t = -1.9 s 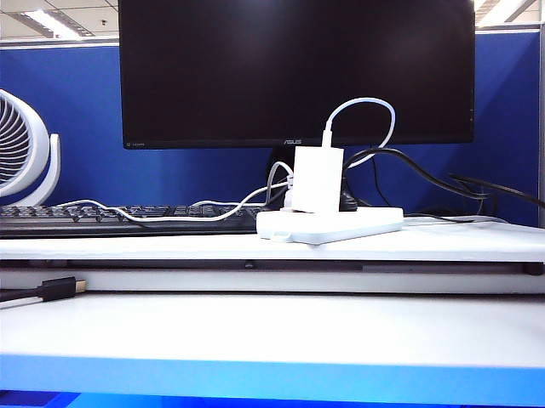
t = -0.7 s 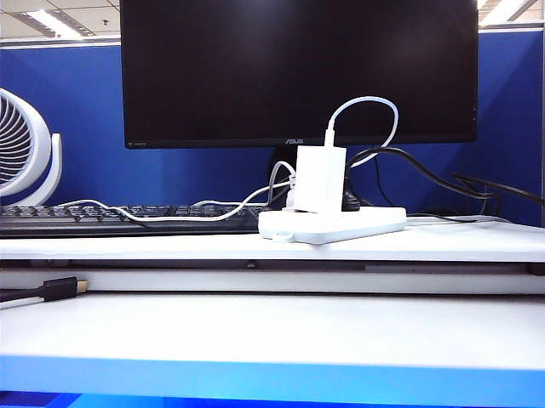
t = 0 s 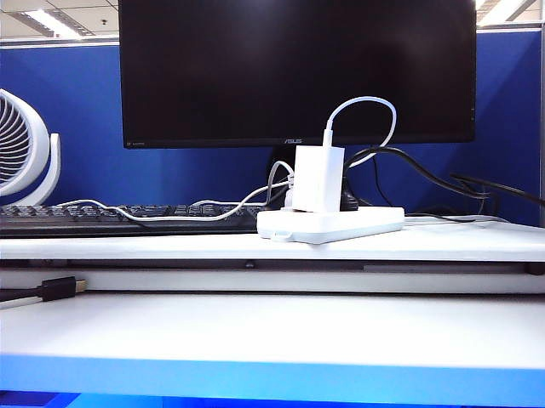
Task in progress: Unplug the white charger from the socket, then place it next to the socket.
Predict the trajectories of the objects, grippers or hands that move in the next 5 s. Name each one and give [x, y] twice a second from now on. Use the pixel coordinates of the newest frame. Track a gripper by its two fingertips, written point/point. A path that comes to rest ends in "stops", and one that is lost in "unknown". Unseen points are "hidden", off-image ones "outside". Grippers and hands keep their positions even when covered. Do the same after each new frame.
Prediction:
white charger: [318, 179] [318, 179] [318, 179] [318, 179] [318, 179] [320, 178] [330, 178] [347, 177] [353, 176] [348, 173] [346, 172]
white power strip: [330, 224] [330, 224] [330, 224] [330, 224] [330, 224] [330, 224] [337, 224] [350, 224] stops
robot's left gripper: outside [176, 17]/[176, 17] [210, 80]/[210, 80] [217, 93]/[217, 93] [217, 96]/[217, 96] [221, 100]/[221, 100] [259, 114]/[259, 114] [298, 158]/[298, 158] [302, 178]/[302, 178] [318, 175]/[318, 175] [316, 181]/[316, 181]
robot's right gripper: outside [376, 32]/[378, 34] [333, 103]/[358, 120] [315, 129]/[343, 145] [300, 158]/[328, 172] [306, 167]/[323, 173] [317, 169]/[332, 173] [343, 169]/[356, 171] [345, 168]/[358, 169] [333, 158]/[346, 164] [332, 158]/[345, 163]

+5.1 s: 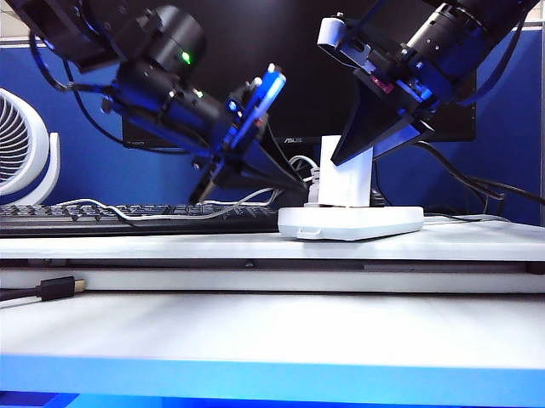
white charger: [346, 172] [350, 174] [348, 173] [345, 168] [346, 155] [363, 119] [391, 89] [427, 74] [456, 104] [471, 143] [466, 184]
white power strip: [351, 222] [354, 224] [354, 223] [355, 225] [355, 225] [357, 225] [361, 225] stops
robot's left gripper: [320, 188]/[320, 188] [333, 204]/[333, 204] [333, 204]/[333, 204] [335, 206]/[335, 206] [337, 206]/[337, 206] [340, 206]/[340, 206] [340, 158]/[340, 158] [327, 131]/[327, 131] [318, 64]/[318, 64] outside outside
robot's right gripper: [332, 158]/[345, 163] [333, 159]/[346, 165] [328, 155]/[342, 162] [324, 154]/[337, 160] [327, 141]/[340, 147] [338, 96]/[350, 102] [385, 74]/[400, 80] [416, 59]/[432, 68] [447, 86]/[465, 97] [461, 121]/[484, 134] [451, 171]/[474, 182]

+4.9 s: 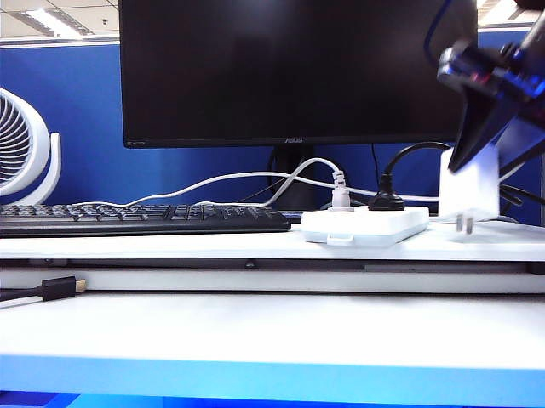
white charger: [469, 183] [444, 191] [448, 191] [449, 193] [449, 193] [450, 193] [455, 202] [506, 275] [517, 290] stops
robot's right gripper: [453, 168]/[477, 180] [431, 180]/[454, 192] [437, 181]/[462, 195] [432, 159]/[474, 180] [457, 143]/[504, 160] [470, 132]/[474, 134] [456, 164]/[459, 165] [447, 187]/[450, 189] [444, 110]/[469, 121] [479, 76]/outside [506, 119]/outside

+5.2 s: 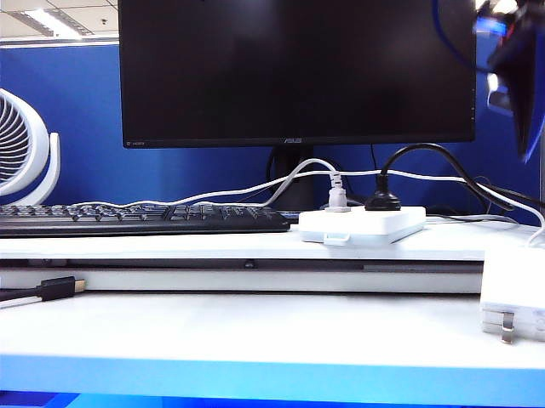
white charger: [519, 292] [519, 292] [519, 292] [519, 292] [521, 294] [525, 296] [526, 294] [504, 227] [470, 119] [453, 118] [447, 153]
robot's right gripper: [523, 151]/outside [489, 199]/outside [491, 234]/outside [493, 261]/outside [482, 270]/outside [485, 285]/outside [494, 290]/outside [483, 231]/[539, 249] [441, 109]/[484, 124] [431, 96]/[467, 108] [434, 157]/[468, 166]

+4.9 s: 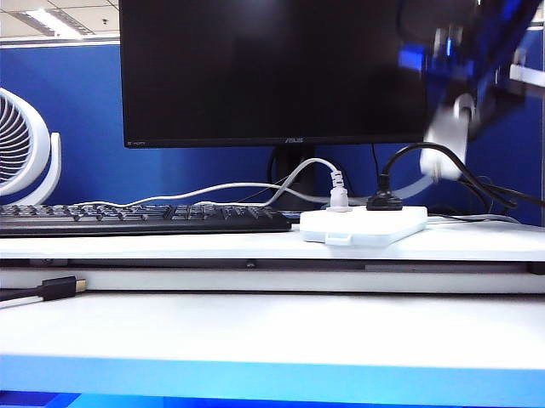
white charger: [445, 143] [450, 182] [449, 199] [445, 206] stops
robot's left gripper: outside outside outside outside outside outside outside outside [41, 120]/[41, 120] [53, 209]/[53, 209] [42, 238]/[42, 238]
robot's right gripper: [428, 137]/[462, 147] [440, 185]/[475, 193] [425, 196]/[472, 209] [420, 170]/[468, 182] [433, 72]/[444, 75] outside outside outside outside outside outside

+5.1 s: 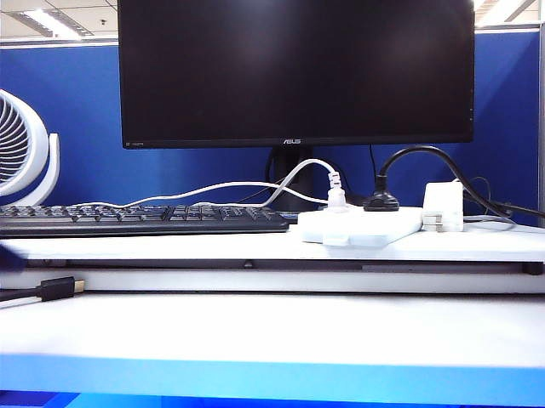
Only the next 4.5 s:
robot's left gripper: [39, 251]/[39, 251] [36, 261]/[36, 261] [36, 261]/[36, 261] [24, 208]/[24, 208] outside outside stops

